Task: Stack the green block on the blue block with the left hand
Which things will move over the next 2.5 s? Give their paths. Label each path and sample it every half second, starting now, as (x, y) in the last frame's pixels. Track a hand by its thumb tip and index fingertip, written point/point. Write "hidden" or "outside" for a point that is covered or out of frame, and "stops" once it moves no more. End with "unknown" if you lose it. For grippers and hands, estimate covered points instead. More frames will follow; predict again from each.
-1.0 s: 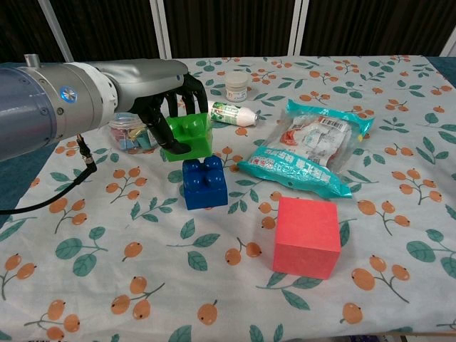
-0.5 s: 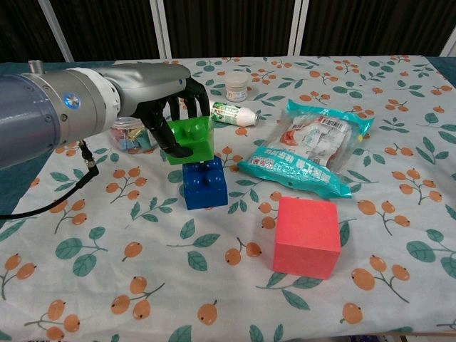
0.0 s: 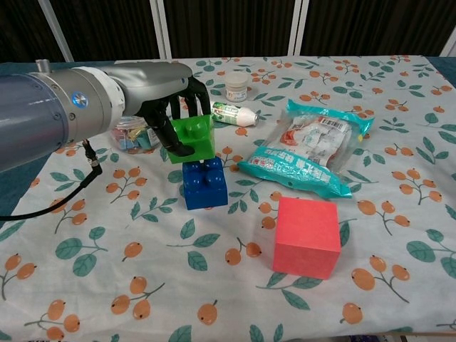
green toy block: (191, 139) (197, 140) (201, 146) (199, 155) stops
five-fingered robot hand: (192, 151)/(207, 114) (198, 151)/(212, 115) (204, 158)/(217, 123) (202, 168)/(214, 133) (198, 170)/(218, 120) (179, 160)/(209, 90)

